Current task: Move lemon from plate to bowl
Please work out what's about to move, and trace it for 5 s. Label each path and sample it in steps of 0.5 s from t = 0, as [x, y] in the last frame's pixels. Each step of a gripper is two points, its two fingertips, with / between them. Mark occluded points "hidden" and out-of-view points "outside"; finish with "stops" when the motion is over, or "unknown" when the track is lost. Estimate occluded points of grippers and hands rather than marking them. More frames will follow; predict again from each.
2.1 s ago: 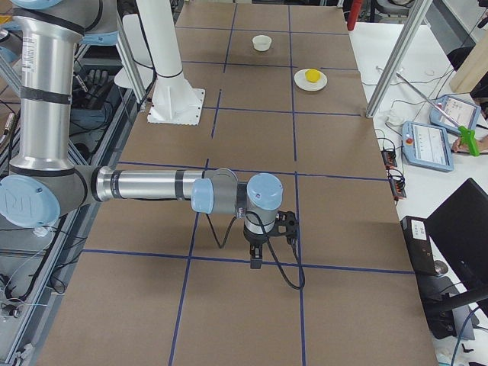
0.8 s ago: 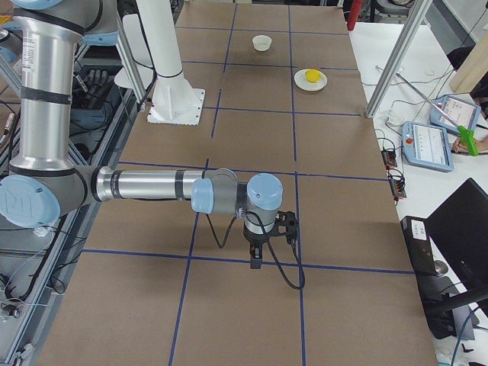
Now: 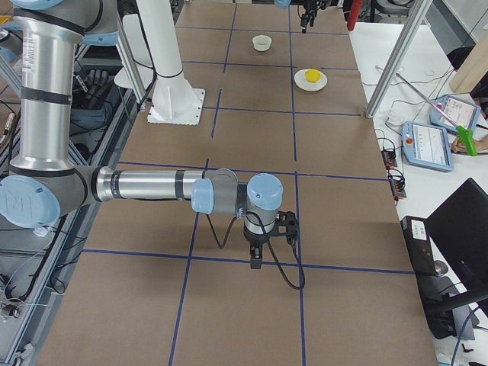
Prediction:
yellow lemon: [313, 75] [313, 75] [313, 75] [313, 75] [313, 75] [313, 75] [315, 72] [307, 61] [293, 48] [278, 36] [271, 31]
robot's left gripper: [310, 30]/[303, 36] [317, 48]/[311, 54] [318, 61]/[312, 67] [317, 68]/[311, 75] [316, 73]/[310, 80] [315, 75]/[310, 82] [316, 75]/[312, 80] [314, 62]/[311, 67] [297, 44]/[294, 50] [277, 34]/[276, 39] [269, 31]/[268, 36]

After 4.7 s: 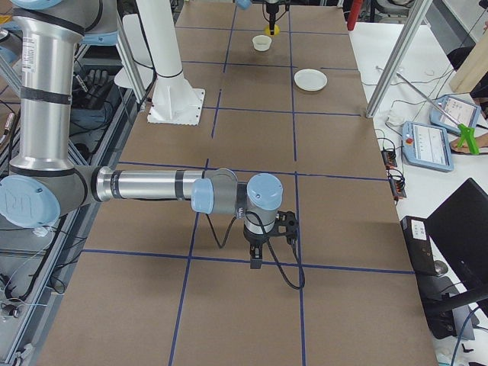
yellow lemon: [272, 30] [269, 31] [267, 32] [264, 34] [263, 37] stops
robot's left gripper: [272, 32]/[271, 37] [268, 31]/[268, 37] [266, 33]/[266, 38] [264, 35]/[264, 41] [263, 36]/[262, 42] [263, 35]/[261, 42] [268, 25]/[265, 32] [276, 0]/[272, 7] outside/[269, 1] outside/[266, 1] outside

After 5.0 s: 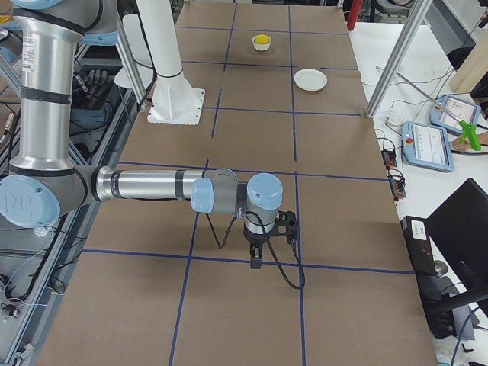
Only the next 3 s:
reacher stick with green handle: [445, 111] [445, 111] [445, 111] [446, 110] [450, 106] stops

